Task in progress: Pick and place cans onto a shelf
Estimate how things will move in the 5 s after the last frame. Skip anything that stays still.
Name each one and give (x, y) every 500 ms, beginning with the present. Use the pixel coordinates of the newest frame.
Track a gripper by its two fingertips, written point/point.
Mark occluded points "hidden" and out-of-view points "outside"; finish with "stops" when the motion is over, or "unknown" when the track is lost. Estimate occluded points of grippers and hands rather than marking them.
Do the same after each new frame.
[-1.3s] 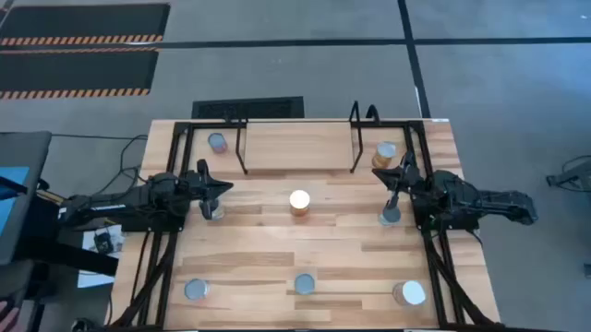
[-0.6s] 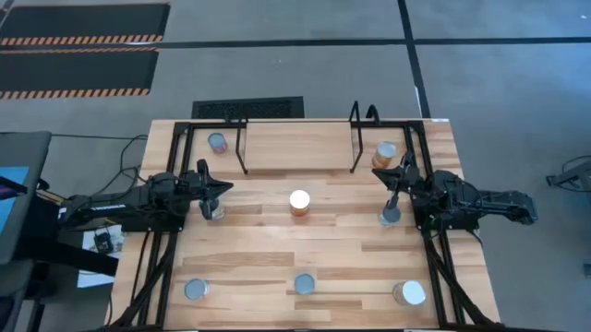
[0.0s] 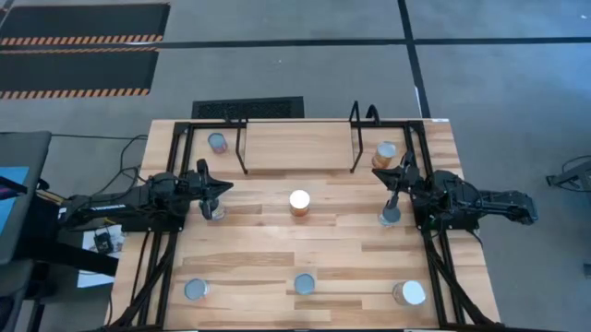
orange labeled can: (299, 203) (299, 203) (299, 203) (299, 203) (299, 203) (299, 203) (299, 203) (299, 203) (299, 203) (299, 202) (290, 165)
robot's left gripper: (233, 185)/(233, 185) (233, 185)/(233, 185) (232, 181)/(232, 181) (234, 184)/(234, 184) (262, 186)/(262, 186) (278, 190)/(278, 190) (293, 196)/(293, 196) (295, 201)/(294, 205) (299, 206)/(297, 213) (298, 207)/(298, 208) (307, 178)/(307, 178)

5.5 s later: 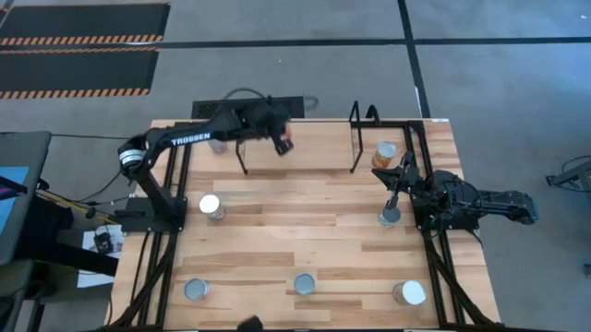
orange labeled can: (282, 128) (272, 122) stops
robot's left gripper: (284, 123)/(284, 123) (277, 117)/(277, 117) (274, 117)/(274, 117) (273, 120)/(274, 122) (276, 117)/(278, 119) (278, 117)/(278, 117) (279, 150)/(279, 150) (260, 163)/(260, 164) (252, 173)/(252, 174) stops
robot's right gripper: (372, 171)/(373, 169) (372, 171)/(373, 169) (372, 171)/(373, 169) (372, 171)/(373, 169) (372, 171)/(373, 169) (372, 171)/(373, 169) (372, 171)/(373, 169) (372, 171)/(373, 169) (372, 171)/(373, 169) (373, 169)/(374, 168) (370, 186)/(370, 186)

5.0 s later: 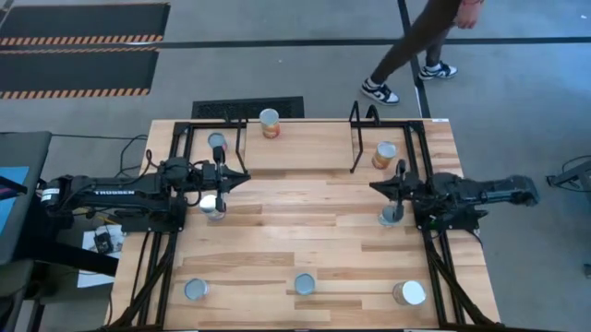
light blue labeled can: (390, 216) hidden hidden hidden hidden hidden hidden hidden hidden hidden (293, 127)
robot's right gripper: (370, 186)/(370, 186) (372, 210)/(372, 210) (384, 222)/(389, 216) (382, 219)/(386, 214) (331, 203)/(331, 202) (292, 151)/(292, 150) (293, 137)/(293, 136) (292, 134)/(293, 131) (292, 131)/(293, 124) (274, 149)/(274, 148) (258, 177)/(258, 177)

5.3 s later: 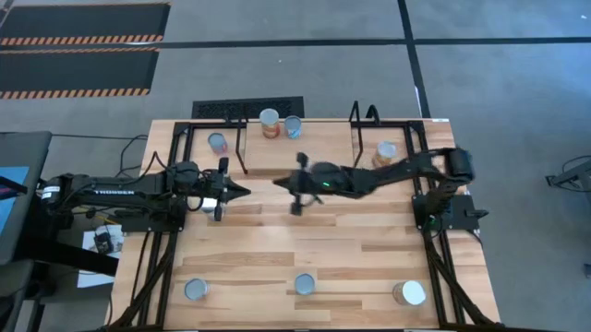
blue and pink labeled can: (218, 143) (218, 143) (218, 143) (218, 143) hidden hidden hidden (214, 127) (268, 170) (284, 187) hidden
robot's left gripper: (251, 192)/(251, 192) (233, 158)/(233, 158) (215, 143)/(215, 143) (218, 142)/(221, 149) (217, 142)/(221, 149) (215, 144)/(216, 145) (193, 125)/(193, 125) (215, 135)/(215, 135) (269, 179)/(269, 179) (291, 195)/(291, 195) (298, 195)/(298, 195)
robot's right gripper: (274, 183)/(274, 183) (322, 184)/(322, 184) (337, 189)/(337, 188) (338, 189)/(338, 189) (338, 189)/(338, 189) (338, 189)/(338, 189) (337, 192)/(337, 192) stops

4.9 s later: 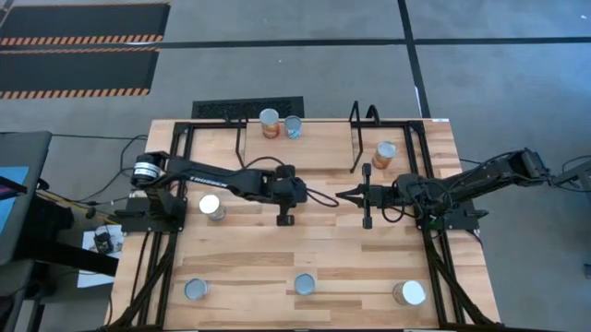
robot's left gripper: (298, 196)/(298, 196) (300, 196)/(300, 198) (299, 191)/(299, 192) (271, 185)/(271, 185) (250, 183)/(250, 183) (245, 181)/(245, 181) stops
robot's right gripper: (336, 195)/(336, 195) (336, 195)/(336, 195) (336, 195)/(336, 195) (335, 194)/(335, 194) (311, 206)/(311, 204) (299, 219)/(299, 208) (301, 216)/(300, 206) (298, 206)/(298, 206) (305, 153)/(305, 153) (309, 136)/(310, 135) (309, 133)/(309, 132)

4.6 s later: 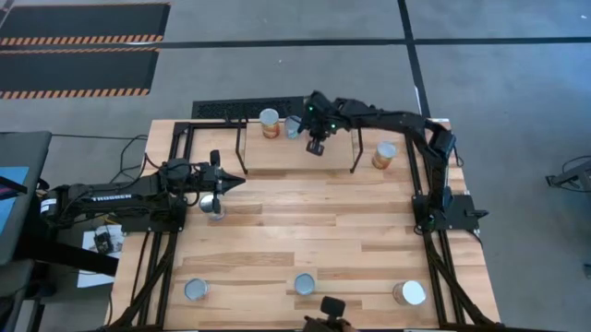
robot's left gripper: (245, 180)/(245, 180) (245, 180)/(245, 180) (245, 180)/(245, 180) (245, 180)/(245, 180) (245, 180)/(245, 180) (245, 180)/(245, 180) (245, 181)/(245, 181) (245, 181)/(245, 181) (246, 186)/(246, 186) (239, 193)/(239, 193) (220, 210)/(221, 213)
robot's right gripper: (310, 134)/(310, 134) (308, 132)/(309, 131) (308, 131)/(308, 130) (311, 129)/(311, 128) (311, 128)/(311, 127) (309, 132)/(309, 131) (308, 133)/(310, 127) (311, 131)/(311, 130) (316, 183)/(316, 182) (329, 196)/(329, 196) (329, 197)/(329, 197)

